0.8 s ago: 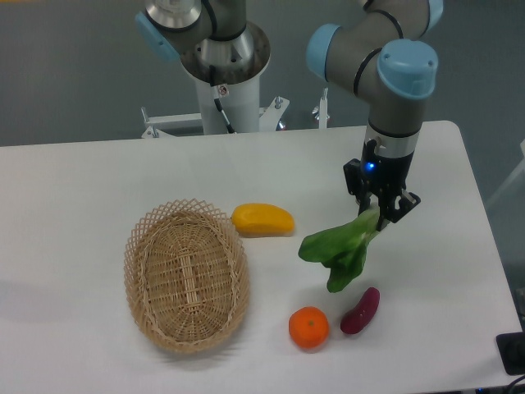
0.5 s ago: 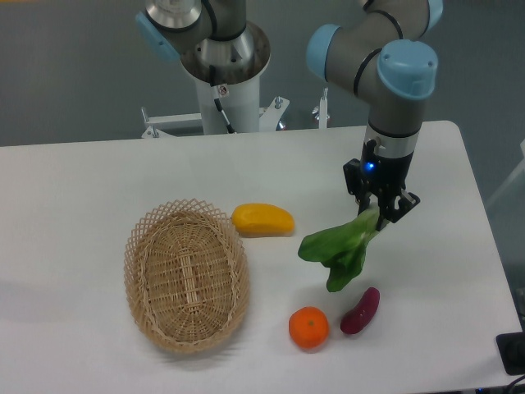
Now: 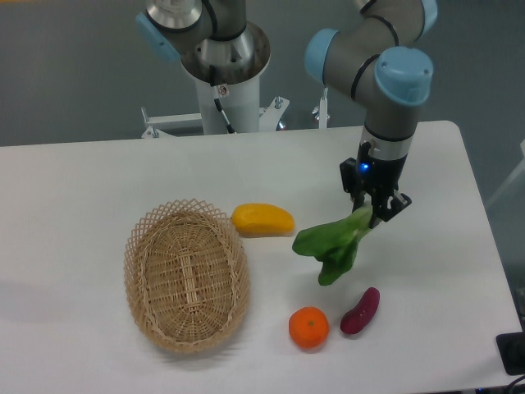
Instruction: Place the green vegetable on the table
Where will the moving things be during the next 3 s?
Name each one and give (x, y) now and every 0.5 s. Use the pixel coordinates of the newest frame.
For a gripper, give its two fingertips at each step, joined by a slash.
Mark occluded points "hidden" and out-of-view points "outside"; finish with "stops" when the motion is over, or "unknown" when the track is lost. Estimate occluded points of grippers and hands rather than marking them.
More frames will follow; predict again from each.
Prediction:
green leafy bok choy: (335, 242) (324, 235) (327, 228) (336, 234) (341, 237) stops
gripper: (375, 224)/(358, 211) (364, 223)/(350, 208) (365, 220)/(354, 205) (373, 218)/(354, 192) (391, 216)/(362, 188) (427, 211)/(388, 187) (453, 188)/(411, 162)

